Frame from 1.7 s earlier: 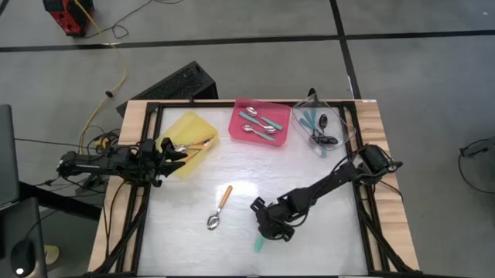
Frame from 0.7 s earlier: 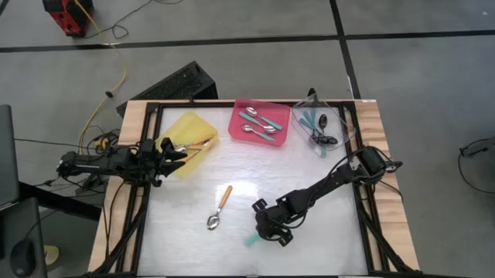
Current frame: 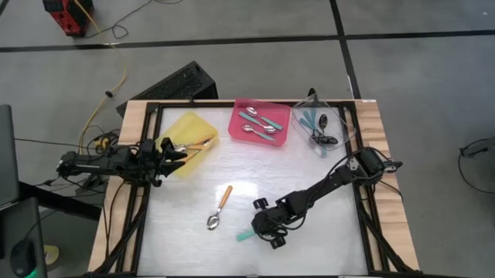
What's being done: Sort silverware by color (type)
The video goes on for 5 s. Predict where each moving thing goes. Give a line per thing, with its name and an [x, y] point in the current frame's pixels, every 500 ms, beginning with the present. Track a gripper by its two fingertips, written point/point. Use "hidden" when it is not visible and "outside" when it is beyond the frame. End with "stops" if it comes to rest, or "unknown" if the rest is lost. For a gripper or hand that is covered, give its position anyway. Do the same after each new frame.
teal-handled spoon: [260, 230] [260, 225] [259, 220] [258, 212] [255, 195] [251, 179] [247, 162] [249, 137] [252, 112] [257, 101] [262, 110]
robot's right gripper: [257, 229]/[256, 227] [256, 228]/[255, 225] [257, 223]/[256, 220] [257, 214]/[256, 212] [252, 197]/[252, 194] [250, 182]/[250, 179] [242, 164]/[242, 161] [240, 134]/[240, 131] [242, 115]/[242, 112] [252, 102]/[253, 99] [258, 108]/[259, 105]

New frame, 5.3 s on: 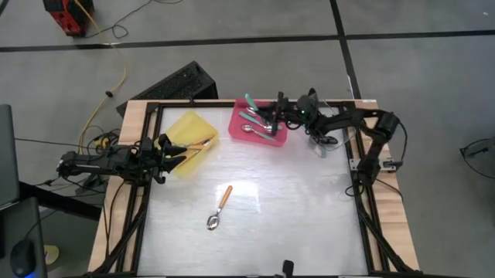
teal-handled spoon: [260, 113] [261, 113] [261, 120] [260, 125] stops
robot's right gripper: [255, 111]/[256, 108] [256, 113]/[257, 111] [255, 118]/[257, 115] [255, 115]/[258, 112] [250, 115]/[254, 106] [234, 170]/[234, 159] [214, 212]/[211, 202] [212, 226]/[206, 216] [215, 226]/[209, 217] [217, 224]/[210, 215] [217, 228]/[211, 219]

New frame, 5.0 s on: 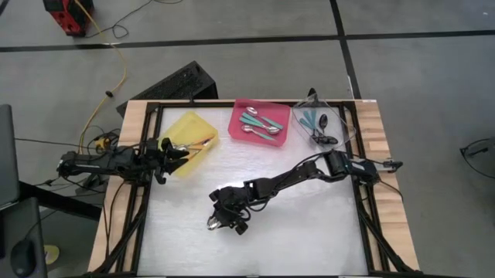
orange-handled spoon: [220, 208] [220, 208] [222, 208] [224, 208] [224, 208] [223, 206] [221, 203] [218, 201] [220, 190] [226, 188] [234, 177]
robot's right gripper: [217, 228]/[211, 219] [218, 222]/[212, 214] [222, 222]/[217, 214] [220, 216]/[219, 214] [218, 215]/[217, 213] [215, 211]/[215, 209] [211, 208]/[211, 206] [209, 207]/[209, 205] [212, 195]/[212, 193] [219, 194]/[218, 193] [227, 182]/[227, 181]

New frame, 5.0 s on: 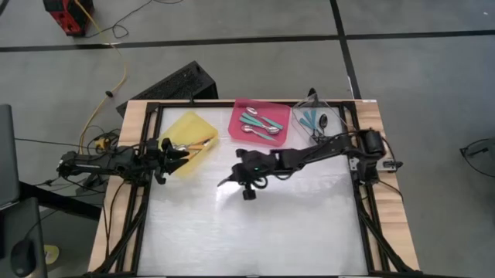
orange-handled spoon: [234, 177] [230, 172] [228, 161] [229, 152] [225, 154] [221, 150] [217, 145] [215, 137] [214, 125] [211, 124] [208, 127]
robot's right gripper: [227, 182]/[227, 181] [220, 173]/[220, 172] [216, 159]/[217, 159] [216, 148]/[216, 148] [207, 156]/[207, 156] [205, 149]/[205, 148] [199, 143]/[199, 142] [199, 139]/[199, 138] [201, 121]/[201, 121] [191, 127]/[191, 127] [192, 127]/[192, 127]

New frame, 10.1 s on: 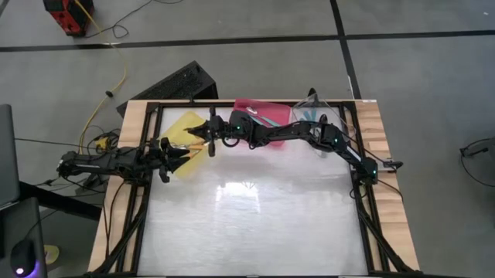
robot's right gripper: [189, 131]/[189, 130] [189, 130]/[189, 130] [190, 130]/[190, 130] [190, 129]/[190, 128] [189, 128]/[189, 128] [189, 129]/[189, 128] [189, 129]/[189, 129] [189, 130]/[189, 129] [189, 128]/[189, 127] [187, 130]/[187, 130] [184, 140]/[184, 139]

